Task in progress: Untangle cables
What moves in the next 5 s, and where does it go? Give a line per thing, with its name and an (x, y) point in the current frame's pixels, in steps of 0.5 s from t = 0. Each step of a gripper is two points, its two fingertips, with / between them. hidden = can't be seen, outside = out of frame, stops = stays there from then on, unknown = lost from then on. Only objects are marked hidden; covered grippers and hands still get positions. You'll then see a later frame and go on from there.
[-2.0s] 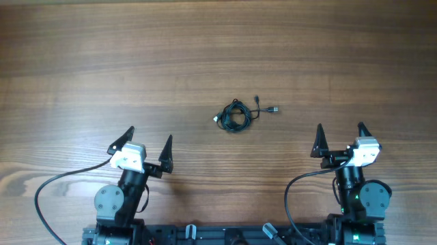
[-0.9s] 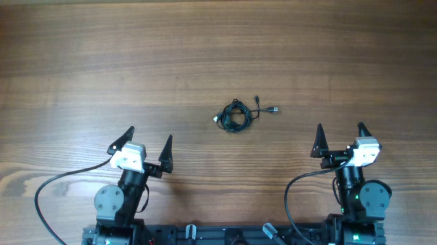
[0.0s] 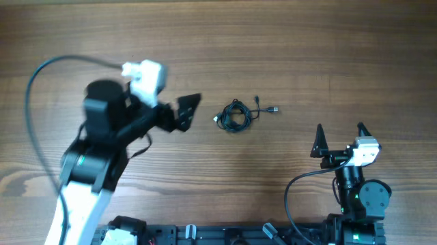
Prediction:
black cable with small plug: (237, 115) (237, 115) (237, 115) (234, 110) (209, 85) (217, 86) (233, 94) (221, 84) (218, 83) (232, 92) (226, 94)
black USB cable: (238, 116) (238, 116) (239, 116) (235, 112) (210, 87) (218, 89) (234, 97) (221, 86) (218, 85) (232, 94) (225, 97)
robot's left gripper: (164, 83)/(197, 97) (215, 101)/(240, 113) (224, 101)/(235, 108) (234, 104)/(235, 104) (188, 69)/(188, 69) (218, 94)/(218, 94) (226, 83)/(227, 83) (211, 75)/(211, 75) (208, 73)/(208, 73) (231, 83)/(231, 83) (214, 84)/(214, 84)
robot's right gripper: (320, 125)/(358, 123) (320, 125)/(358, 123) (320, 125)/(358, 123) (320, 125)/(358, 123) (314, 125)/(343, 124) (317, 112)/(335, 123) (272, 90)/(273, 102) (268, 77)/(272, 93) (254, 82)/(256, 99) (256, 80)/(256, 82) (240, 76)/(240, 76)

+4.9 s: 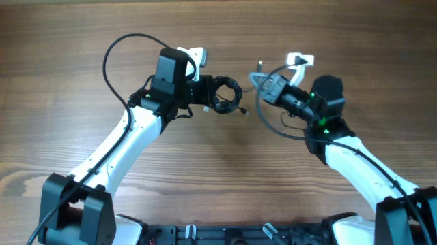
black cable with small plug: (227, 93) (223, 96) (223, 95) (224, 94) (226, 95) (228, 99) (229, 100) (228, 100) (216, 89) (219, 86) (223, 82)
black USB cable: (226, 97) (222, 98) (223, 97) (224, 95) (226, 97) (228, 101) (229, 102) (228, 102) (216, 91) (219, 87) (222, 83)
robot's left gripper: (216, 85)/(216, 85) (215, 88)/(215, 88) (221, 94)/(221, 94) (219, 82)/(219, 82) (227, 87)/(227, 87) (226, 88)/(226, 88) (226, 91)/(226, 91) (227, 92)/(227, 92) (208, 81)/(208, 81) (202, 85)/(202, 85) (201, 77)/(201, 77)
robot's right gripper: (251, 75)/(251, 75) (230, 88)/(230, 88) (228, 95)/(229, 95) (218, 102)/(242, 96) (231, 82)/(240, 82) (229, 83)/(239, 83) (234, 86)/(241, 85) (238, 92)/(238, 92) (225, 96)/(253, 93) (215, 95)/(238, 98) (256, 86)/(275, 96)

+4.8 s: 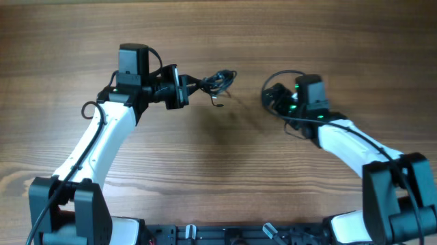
black cable with small plug: (219, 82) (229, 80) (239, 78) (235, 77) (227, 80) (230, 89) (229, 86) (226, 77) (226, 82) (225, 80) (222, 79)
black USB cable: (219, 84) (229, 81) (238, 78) (235, 78) (227, 82) (230, 91) (229, 89) (226, 81) (227, 84) (226, 83) (223, 83)
robot's left gripper: (205, 84)/(205, 84) (209, 80)/(209, 80) (220, 83)/(229, 85) (220, 88)/(233, 77) (205, 76)/(205, 76) (223, 94)/(223, 95) (210, 95)/(226, 79) (217, 96)/(226, 86) (205, 99)/(213, 88) (211, 100)/(217, 94) (221, 95)/(225, 91)
robot's right gripper: (264, 92)/(283, 110) (244, 86)/(253, 88) (242, 89)/(242, 89) (237, 85)/(237, 85) (238, 79)/(252, 87) (235, 89)/(238, 88) (241, 78)/(242, 79) (234, 78)/(234, 79) (235, 79)/(236, 81) (232, 77)/(233, 78) (227, 77)/(228, 78)

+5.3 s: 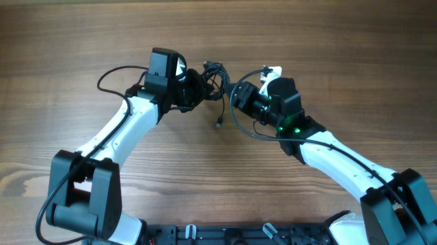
black cable with small plug: (215, 80) (214, 80) (210, 80) (213, 81) (214, 84) (213, 92) (212, 101) (212, 106) (208, 100) (202, 88) (203, 89)
black USB cable: (216, 84) (215, 83) (211, 84) (213, 85) (214, 88) (214, 97) (213, 105) (213, 111) (210, 105) (204, 92) (204, 91)
robot's left gripper: (212, 89)/(212, 88) (213, 90)/(214, 89) (208, 91)/(209, 90) (212, 92)/(212, 91) (197, 85)/(197, 84) (205, 105)/(212, 96) (180, 76)/(193, 78) (192, 117)/(202, 110) (202, 117)/(205, 115) (194, 89)/(194, 88) (194, 88)/(194, 88)
robot's right gripper: (225, 88)/(233, 93) (210, 102)/(219, 99) (211, 94)/(219, 91) (211, 98)/(215, 97) (248, 96)/(248, 96) (233, 97)/(237, 97) (229, 96)/(251, 98) (230, 95)/(252, 99) (230, 96)/(252, 100) (222, 105)/(230, 102) (230, 86)/(237, 83)

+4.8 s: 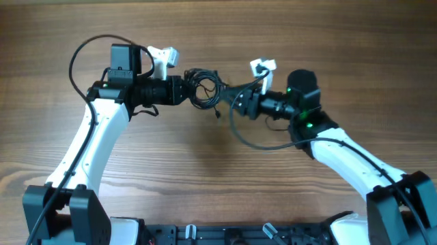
black cable with small plug: (204, 88) (201, 89) (189, 88) (193, 90) (209, 91) (193, 89) (212, 89) (217, 84) (207, 76) (199, 75) (207, 82)
black USB cable: (205, 91) (202, 91) (190, 91) (194, 93) (210, 93) (199, 94) (216, 94) (221, 91) (211, 84) (202, 83) (208, 89)
robot's left gripper: (194, 90)/(194, 90) (191, 89)/(191, 89) (178, 90)/(178, 90) (183, 93)/(183, 93) (202, 95)/(202, 95) (182, 89)/(182, 89) (208, 99)/(209, 100) (200, 97)/(217, 91) (188, 78)/(188, 78) (198, 80)/(198, 80) (206, 85)/(207, 85)
robot's right gripper: (220, 94)/(225, 91) (226, 92)/(239, 90) (219, 88)/(232, 84) (216, 89)/(228, 85) (217, 89)/(226, 88) (247, 86)/(261, 86) (222, 104)/(223, 104) (225, 83)/(226, 83) (234, 81)/(247, 79) (206, 102)/(207, 101) (209, 77)/(210, 77)

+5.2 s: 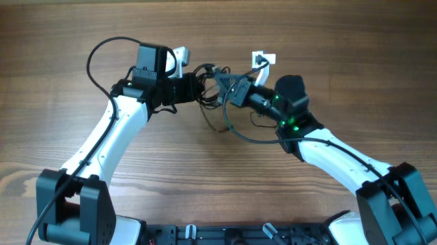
black cable with small plug: (212, 86) (228, 89) (229, 90) (229, 90) (228, 90) (221, 86) (203, 78) (211, 74) (183, 71) (117, 93) (82, 108)
black USB cable: (212, 92) (230, 98) (233, 93) (233, 91) (233, 90) (226, 88) (208, 82) (237, 80) (273, 87) (272, 111) (277, 116)
robot's left gripper: (203, 88)/(203, 88) (225, 90)/(225, 90) (204, 85)/(210, 91) (197, 91)/(213, 84) (212, 105)/(217, 99) (218, 103)/(218, 103) (208, 59)/(208, 59) (213, 61)/(213, 61) (36, 47)/(36, 47) outside (37, 55)/(37, 55)
robot's right gripper: (216, 74)/(217, 74) (228, 91)/(228, 91) (251, 64)/(269, 75) (240, 80)/(261, 79) (259, 75)/(278, 84) (256, 79)/(274, 88) (222, 82)/(237, 79) (265, 79)/(266, 79) (312, 87)/(312, 87) (322, 115)/(322, 115) (305, 98)/(314, 121)

